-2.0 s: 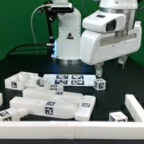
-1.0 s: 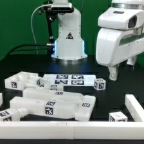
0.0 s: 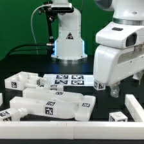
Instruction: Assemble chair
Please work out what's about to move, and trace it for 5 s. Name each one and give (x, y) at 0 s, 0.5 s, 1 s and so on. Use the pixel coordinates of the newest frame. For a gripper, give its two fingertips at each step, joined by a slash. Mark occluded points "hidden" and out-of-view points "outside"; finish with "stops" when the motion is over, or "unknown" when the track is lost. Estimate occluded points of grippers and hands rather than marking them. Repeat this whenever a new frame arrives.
white tagged cube nut: (118, 118) (118, 118) (118, 118) (118, 118) (118, 118) (115, 108) (94, 70) (86, 71) (81, 73) (76, 76) (76, 82)
gripper: (118, 95)/(133, 86) (105, 104)/(125, 94) (102, 112)/(123, 102) (104, 121)/(125, 111) (107, 124)/(125, 115) (111, 117)/(120, 113) (87, 73)/(96, 70) (86, 76)/(95, 74) (72, 72)/(80, 70) (72, 76)/(79, 75) (72, 83)/(80, 82)

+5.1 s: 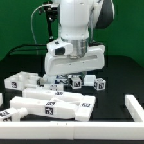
gripper: (72, 84)/(79, 82) (67, 79)/(83, 76) (62, 74)/(80, 70) (58, 80)/(76, 74) (60, 81)/(76, 74) (56, 86)/(70, 79) (52, 91)/(66, 83) (45, 97)/(58, 89) (43, 98)/(57, 90) (42, 102)/(56, 93) (45, 100)/(54, 95)

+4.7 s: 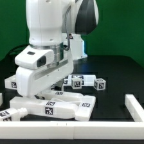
white chair backrest: (54, 104) (50, 105) (45, 103) (44, 102) (43, 102) (42, 104) (43, 102) (45, 100) (44, 98) (41, 96) (41, 97)
white chair seat: (24, 81) (24, 81) (24, 81) (24, 81) (24, 81) (24, 81) (24, 81) (24, 81) (22, 81) (20, 81) (20, 81)
gripper: (42, 102)/(56, 93) (44, 100)/(50, 95) (38, 98)/(43, 94) (37, 98)/(42, 94) (34, 97)/(39, 93) (37, 98)/(43, 94) (40, 98)/(44, 94) (38, 97)/(39, 93) (31, 97)/(28, 93) (28, 96)/(22, 93) (29, 97)/(21, 92)

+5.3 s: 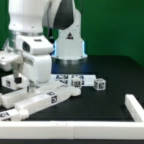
white chair seat: (20, 81) (20, 81) (20, 81) (20, 81) (20, 81) (20, 81) (20, 81) (20, 81) (19, 81) (21, 74) (31, 69)
gripper: (29, 91)/(18, 84) (24, 85)/(22, 77) (18, 80)/(27, 74) (16, 80)/(29, 74) (16, 75)/(30, 70) (20, 75)/(34, 71) (22, 77)/(36, 72) (25, 81)/(39, 76) (31, 79)/(34, 78) (27, 72)/(28, 72) (43, 66)/(43, 66)

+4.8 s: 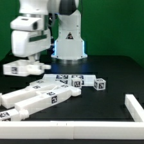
white chair seat: (25, 68) (41, 72) (58, 77) (71, 82) (89, 89) (94, 93) (105, 102) (112, 109) (116, 113) stops
gripper: (32, 66)/(32, 65) (48, 69)/(48, 69) (55, 70)/(55, 70) (61, 75)/(60, 74) (75, 81)/(74, 80) (76, 83)/(75, 83) (90, 97)/(88, 96) (90, 100)/(89, 100) (94, 107)/(92, 107) (95, 105)/(93, 105) (96, 107)/(91, 105)

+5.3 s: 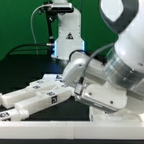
gripper: (103, 110)/(83, 102) (93, 92)/(68, 80) (88, 93)/(67, 77) (77, 93)/(65, 74) (62, 93)/(59, 73) (54, 91)/(60, 74) (34, 87)/(54, 74) (36, 85)/(60, 77) (23, 94)/(50, 91) (16, 94)/(42, 98) (15, 93)/(38, 102)

